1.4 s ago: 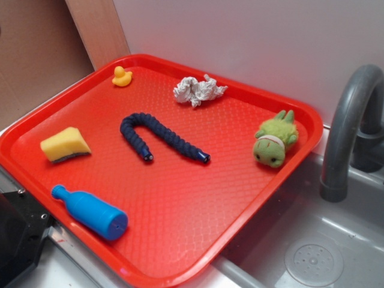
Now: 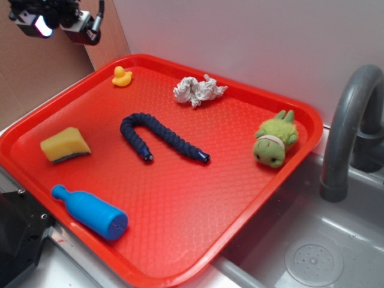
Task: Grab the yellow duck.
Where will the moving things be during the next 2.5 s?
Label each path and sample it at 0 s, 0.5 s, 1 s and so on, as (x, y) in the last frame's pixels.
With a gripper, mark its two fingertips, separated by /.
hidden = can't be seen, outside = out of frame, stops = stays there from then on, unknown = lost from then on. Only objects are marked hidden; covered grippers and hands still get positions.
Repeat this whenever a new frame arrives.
yellow rubber duck: (122, 77) (122, 77) (122, 77) (123, 77) (121, 80) (105, 77)
robot's right gripper: (48, 27)/(85, 32) (77, 45)/(113, 49) (101, 58)/(136, 61) (112, 75)/(144, 78) (114, 74)/(135, 76) (97, 72)/(119, 82)

